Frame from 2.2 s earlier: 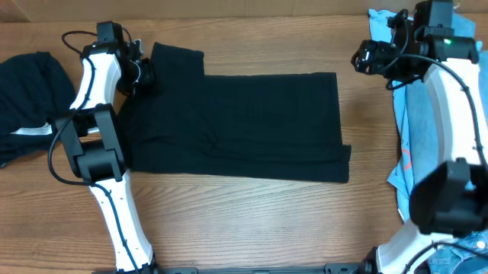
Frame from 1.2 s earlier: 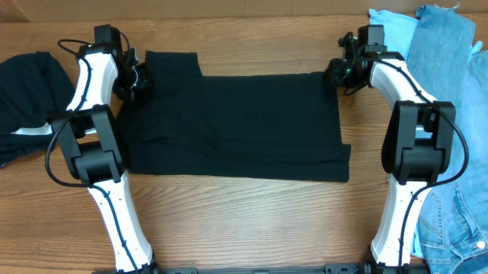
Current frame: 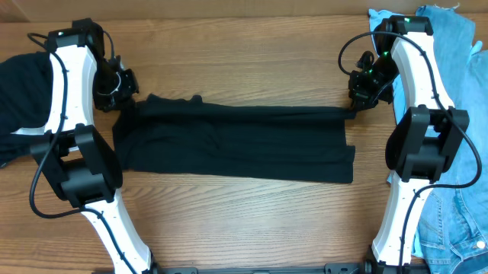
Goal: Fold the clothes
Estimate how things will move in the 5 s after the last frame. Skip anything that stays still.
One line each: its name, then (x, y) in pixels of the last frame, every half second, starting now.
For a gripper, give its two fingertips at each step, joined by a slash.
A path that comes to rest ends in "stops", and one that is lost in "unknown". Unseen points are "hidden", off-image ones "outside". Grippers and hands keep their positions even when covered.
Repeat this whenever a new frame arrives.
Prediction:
robot's left gripper: (135, 108)/(135, 108) (131, 121)/(131, 121) (134, 143)/(134, 143) (125, 146)/(139, 141) (129, 138)/(144, 132) (166, 100)/(192, 96) (180, 121)/(203, 116) (192, 131)/(200, 129) (193, 145)/(193, 145) (203, 135)/(215, 133) (202, 140)/(223, 139)
robot's right gripper: (352, 112)/(352, 112) (353, 127)/(353, 127) (354, 137)/(356, 138) (354, 141)/(361, 143) (350, 125)/(363, 128) (359, 105)/(373, 109) (359, 105)/(373, 109) (359, 105)/(373, 109) (359, 105)/(373, 109) (359, 105)/(373, 109) (369, 109)/(391, 119)

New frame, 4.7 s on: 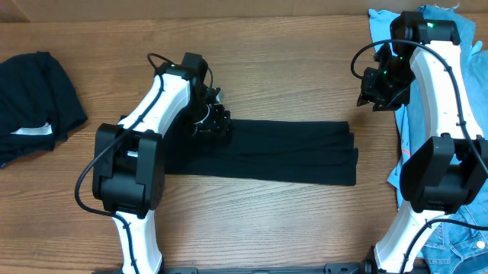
black T-shirt: (236, 148) (237, 148) (240, 147) (248, 145) (251, 143) (237, 144) (231, 143) (228, 143) stops
robot's left gripper: (209, 137)/(230, 135) (190, 126)/(214, 125) (179, 123)/(205, 122) (177, 127)/(202, 125) (165, 128)/(189, 124) (165, 129)/(189, 126) (164, 130)/(189, 126) (159, 131)/(189, 126) (134, 152)/(167, 138) (139, 156)/(170, 143) (151, 152)/(164, 147)
robot's right gripper: (359, 105)/(373, 109) (366, 121)/(387, 134) (342, 145)/(355, 157) (352, 142)/(353, 143) (352, 122)/(353, 122) (285, 125)/(286, 125) (264, 128)/(275, 127) (294, 129)/(314, 128) (340, 123)/(362, 128) (340, 126)/(362, 130) (341, 129)/(363, 134)

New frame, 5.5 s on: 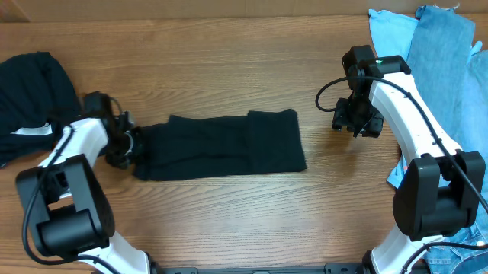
black T-shirt: (220, 145) (153, 143) (177, 136) (188, 139) (193, 141) stops
robot's left gripper: (146, 154)/(146, 154) (77, 142)/(77, 142) (142, 102)/(142, 102) (194, 116)/(194, 116) (211, 129)/(212, 129) (217, 131)/(233, 133) (178, 100)/(191, 99) (183, 119)/(195, 119) (189, 123)/(202, 122) (189, 125)/(204, 124) (179, 97)/(201, 96)
robot's right gripper: (341, 131)/(363, 135) (341, 132)/(364, 136) (340, 132)/(362, 136) (339, 132)/(362, 136) (339, 132)/(361, 136) (339, 132)/(361, 136) (277, 136)/(290, 134) (215, 139)/(223, 135) (217, 147)/(226, 145) (231, 159)/(240, 159) (253, 151)/(267, 152)

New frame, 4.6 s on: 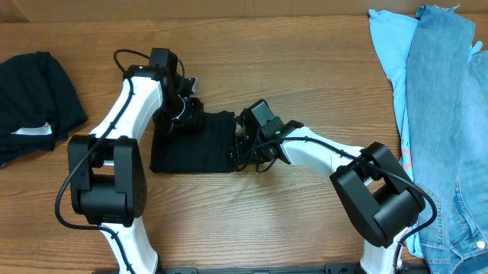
black T-shirt: (194, 142) (194, 142) (195, 145) (196, 152) (198, 158) (201, 157) (202, 157) (203, 158) (196, 151) (190, 144) (191, 144)
robot's left gripper: (188, 125)/(204, 124) (177, 88)/(202, 88) (176, 95)/(202, 99) (177, 129)/(198, 132) (167, 142)/(180, 143) (159, 136)/(175, 135) (178, 122)/(203, 128) (185, 147)/(197, 149) (187, 145)/(188, 145) (162, 143)/(184, 131) (167, 136)/(191, 126)
robot's right gripper: (232, 159)/(241, 158) (261, 149)/(275, 150) (212, 170)/(222, 166) (218, 170)/(229, 166) (230, 146)/(241, 142) (270, 131)/(284, 127) (284, 122)/(301, 119) (284, 122)/(301, 119) stops

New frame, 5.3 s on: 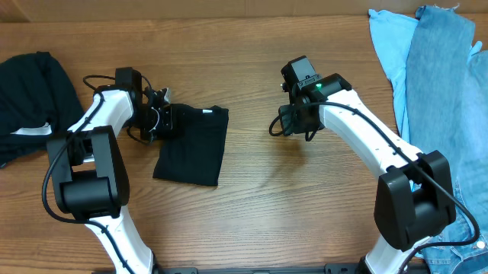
black T-shirt: (192, 144) (134, 117) (77, 89) (40, 71) (27, 74) (25, 92) (30, 102) stops
robot's left gripper: (181, 133)/(182, 133) (107, 93)/(108, 93) (38, 85)/(40, 84) (34, 71)/(35, 70) (0, 75)/(1, 75) outside outside/(4, 87) (48, 84)/(48, 83) (27, 88)/(28, 88) outside outside
robot's right gripper: (286, 128)/(304, 125) (288, 131)/(305, 128) (289, 133)/(306, 130) (289, 133)/(306, 130) (289, 133)/(306, 130) (289, 133)/(306, 130) (289, 134)/(307, 131) (289, 134)/(307, 131) (291, 136)/(308, 134) stops

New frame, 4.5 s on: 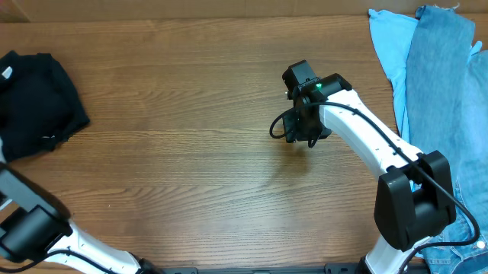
black T-shirt: (27, 102) (29, 103) (29, 103) (29, 103) (29, 104) (30, 105) (30, 104) (30, 104) (37, 126) (42, 139) (47, 142)
folded black garment with white label: (34, 106) (34, 106) (34, 106) (35, 106) (35, 106) (36, 106) (36, 106) (36, 106) (40, 128) (45, 142) (49, 144)
robot's left gripper: outside outside (42, 93)/(42, 93) outside outside outside/(1, 108) outside/(1, 30) (6, 83)/(37, 61) (34, 126)/(63, 104) (39, 140)/(70, 120) (51, 141)/(86, 127)
robot's right gripper: (291, 138)/(309, 135) (291, 138)/(309, 136) (292, 140)/(310, 138) (293, 142)/(311, 140) (293, 145)/(311, 143) (293, 147)/(311, 146) stops

